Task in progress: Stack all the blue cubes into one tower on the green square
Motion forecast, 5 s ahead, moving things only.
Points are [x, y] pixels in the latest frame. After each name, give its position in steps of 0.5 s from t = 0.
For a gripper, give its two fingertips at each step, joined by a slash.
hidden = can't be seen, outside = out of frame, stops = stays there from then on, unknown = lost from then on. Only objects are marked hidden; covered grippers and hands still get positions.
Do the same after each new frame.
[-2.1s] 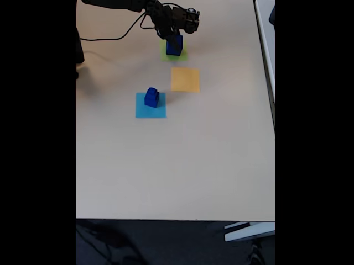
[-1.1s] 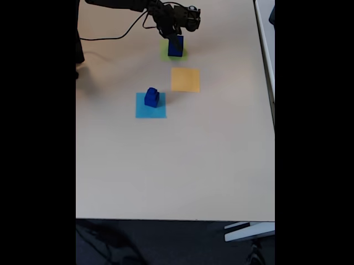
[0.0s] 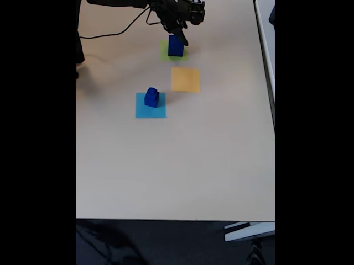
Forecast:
gripper: [189, 29]/[190, 44] [197, 27]/[198, 47] [206, 44]/[206, 61] [193, 63]/[191, 79] [179, 70]/[175, 85] [171, 75]/[165, 90] [166, 80]/[160, 94] [161, 80]/[156, 93] [160, 82]/[155, 94] [157, 86]/[153, 97] [156, 87]/[152, 96]

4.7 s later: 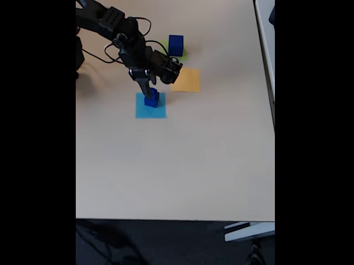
tiny blue cube: [153, 90] [153, 90] [153, 90] [153, 90] [153, 90] [162, 76] [171, 50] [176, 42] [176, 39] stops
gripper: [157, 86]/[152, 97] [156, 87]/[153, 95] [156, 87]/[154, 92] [155, 88]/[154, 90] [155, 88]/[154, 90] [162, 78]/[161, 79] [176, 45]/[175, 46] [180, 41]/[180, 42] [180, 37]/[179, 38] stops

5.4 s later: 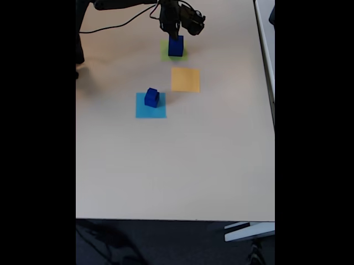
gripper: [179, 37]/[179, 38] [179, 38]/[179, 41] [203, 22]/[204, 30] [202, 56]/[202, 70] [185, 69]/[183, 82] [173, 82]/[169, 94] [168, 83]/[165, 94] [164, 83]/[161, 93] [160, 87]/[157, 97] [156, 88]/[153, 99] [155, 89]/[153, 98]

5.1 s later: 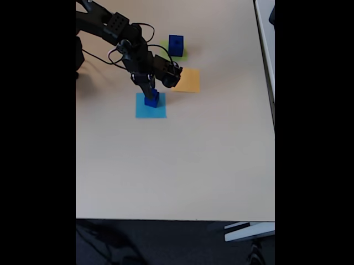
small blue cube: [153, 93] [154, 92] [169, 80] [185, 74] [190, 70] [188, 72] [186, 77] stops
gripper: [155, 89]/[153, 98] [155, 90]/[153, 95] [172, 78]/[171, 82] [189, 70]/[189, 74] [192, 65]/[192, 69] [189, 71]/[189, 76] [188, 74]/[188, 78] [188, 75]/[188, 83] [204, 59]/[205, 69] [204, 35]/[203, 45] [187, 36]/[187, 46]

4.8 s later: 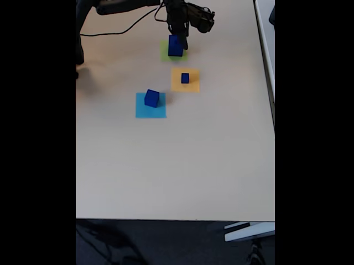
gripper: [190, 37]/[189, 47] [191, 20]/[191, 31] [187, 25]/[187, 35] [181, 31]/[180, 40] [180, 36]/[179, 45] [180, 37]/[179, 45] [179, 39]/[178, 45] [178, 41]/[177, 45] [178, 45]/[177, 49] stops

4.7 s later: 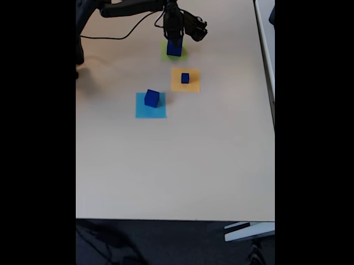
tiny blue cube: hidden hidden hidden hidden [191, 62] [190, 65] [188, 71] [186, 75] stops
gripper: [177, 46]/[177, 48] [178, 46]/[178, 48] [179, 49]/[179, 50] [180, 51]/[180, 53] [190, 56]/[190, 57] [194, 66]/[194, 68] [190, 71]/[190, 72] [189, 73]/[189, 75] stops

